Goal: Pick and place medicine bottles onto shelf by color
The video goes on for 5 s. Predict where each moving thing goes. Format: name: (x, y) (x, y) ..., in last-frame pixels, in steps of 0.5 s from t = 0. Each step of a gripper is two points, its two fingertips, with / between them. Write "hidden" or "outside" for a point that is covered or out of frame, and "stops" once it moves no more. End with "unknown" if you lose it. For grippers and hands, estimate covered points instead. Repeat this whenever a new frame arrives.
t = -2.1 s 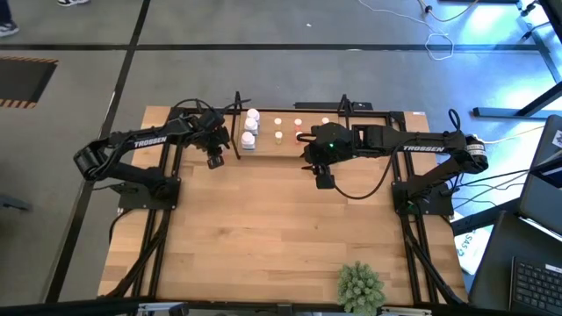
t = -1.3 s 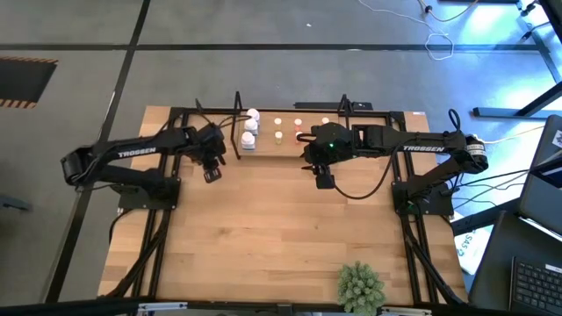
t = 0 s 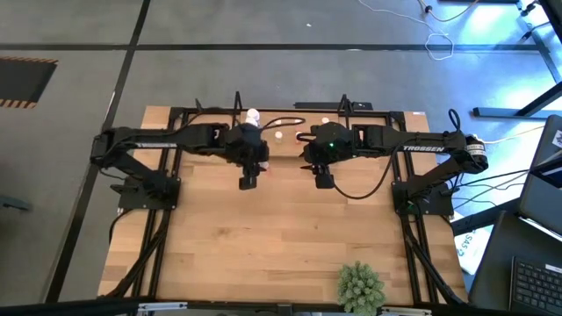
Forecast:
pink medicine bottle with white cap: (266, 169) (268, 165) (278, 155) (288, 147) hidden hidden hidden hidden hidden hidden hidden
robot's left gripper: (267, 164)/(267, 169) (268, 160)/(268, 165) (277, 151)/(277, 156) (296, 144)/(295, 149) (300, 145)/(299, 149) (301, 144)/(300, 149) (300, 142)/(299, 147) (301, 144)/(300, 149) stops
robot's right gripper: (301, 168)/(300, 157) (304, 169)/(303, 158) (323, 166)/(322, 155) (327, 167)/(327, 156) stops

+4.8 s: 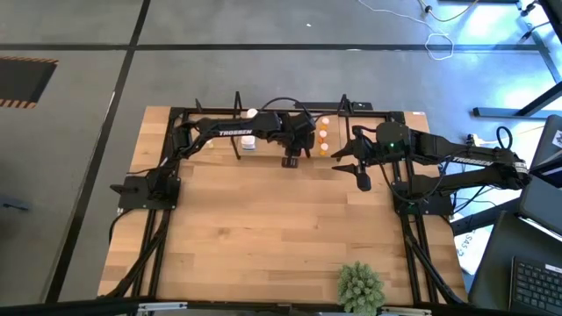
robot's left gripper: (300, 145)/(299, 151) (300, 144)/(299, 152) (294, 145)/(293, 153) (286, 159)/(286, 167) (287, 166)/(287, 174) stops

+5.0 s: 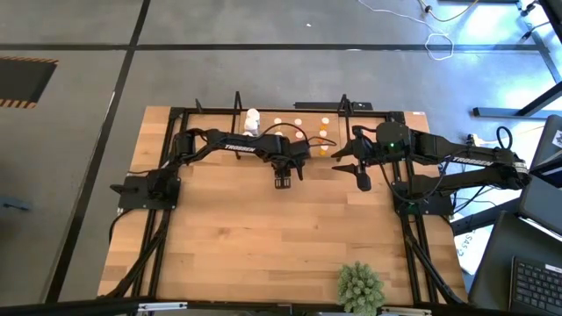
robot's left gripper: (286, 166)/(286, 172) (283, 169)/(284, 173) (273, 161)/(273, 166) (263, 167)/(262, 172) (262, 169)/(261, 173) (262, 166)/(261, 170) (262, 162)/(261, 166) (265, 165)/(265, 169) (267, 176)/(265, 181) stops
robot's right gripper: (332, 168)/(331, 157) (332, 168)/(331, 157) (332, 168)/(331, 157) (332, 168)/(331, 157) (332, 168)/(331, 157) (331, 168)/(330, 157) (329, 196)/(326, 185) (298, 191)/(299, 180) (282, 186)/(282, 176) stops

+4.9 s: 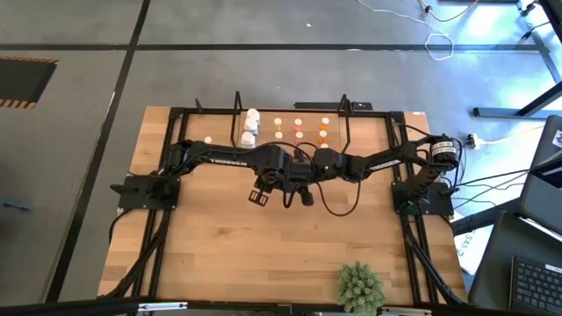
robot's left gripper: (269, 179)/(267, 184) (266, 178)/(264, 182) (260, 179)/(258, 184) (256, 183)/(255, 187) (266, 194)/(265, 198) (266, 195)/(265, 199) (267, 195)/(266, 199) (268, 193)/(267, 201) (266, 186)/(264, 198) (254, 182)/(254, 196) (259, 192)/(260, 204)
robot's right gripper: (280, 187)/(278, 178) (281, 186)/(280, 176) (292, 202)/(290, 193) (309, 220)/(306, 211) (313, 204)/(312, 194) (312, 201)/(311, 191) stops

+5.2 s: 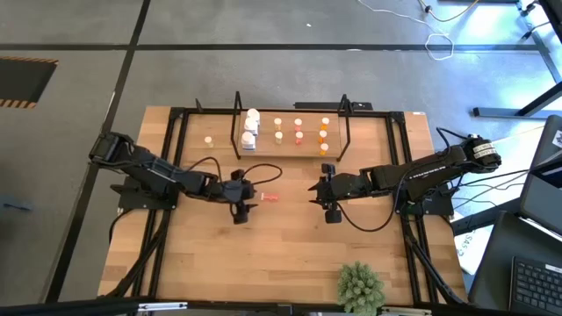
robot's left gripper: (258, 192)/(259, 205) (258, 190)/(258, 202) (263, 190)/(263, 203) (264, 190)/(264, 202) (264, 191)/(264, 203) (265, 193)/(265, 202) (265, 196)/(265, 201) (264, 195)/(264, 200) (253, 189)/(253, 194) (242, 190)/(241, 195) (242, 192)/(241, 197)

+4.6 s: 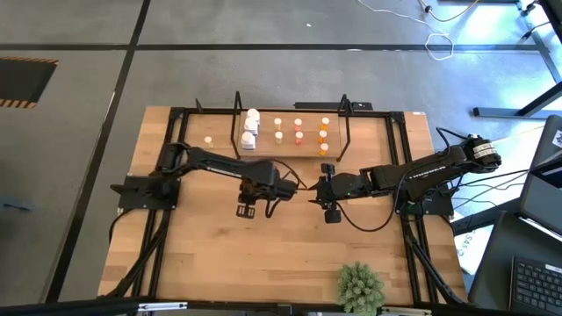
robot's left gripper: (242, 190)/(241, 195) (242, 192)/(241, 198) (243, 193)/(242, 198) (244, 191)/(242, 200) (244, 187)/(242, 197) (243, 169)/(242, 181) (227, 162)/(229, 174) (204, 174)/(209, 185) (210, 188)/(216, 198) (222, 190)/(228, 198) (222, 188)/(228, 196)
robot's right gripper: (309, 201)/(308, 190) (309, 201)/(308, 190) (309, 201)/(308, 190) (309, 201)/(308, 190) (309, 201)/(308, 190) (308, 201)/(308, 190) (308, 200)/(307, 190) (306, 200)/(305, 190) (299, 201)/(298, 190) (287, 190)/(285, 179) (267, 195)/(264, 185)

